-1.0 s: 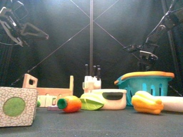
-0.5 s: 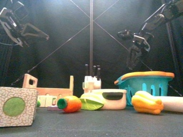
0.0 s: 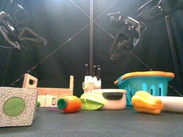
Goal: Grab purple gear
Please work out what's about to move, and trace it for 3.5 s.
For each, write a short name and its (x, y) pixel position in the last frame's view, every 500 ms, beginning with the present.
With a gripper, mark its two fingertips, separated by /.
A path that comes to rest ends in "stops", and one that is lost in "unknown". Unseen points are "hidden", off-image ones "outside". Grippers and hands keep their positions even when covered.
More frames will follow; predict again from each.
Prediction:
left gripper: (46, 42)/(45, 44) (46, 50)/(45, 52) (56, 71)/(55, 73) (53, 92)/(59, 94) (55, 102)/(60, 102) (55, 108)/(62, 106) (57, 111)/(63, 108) (57, 110)/(62, 108)
right gripper: (113, 59)/(111, 59) (112, 64)/(111, 63) (114, 66)/(112, 65) (115, 67)/(114, 66) (116, 70)/(115, 69) (116, 72)/(115, 72) stops

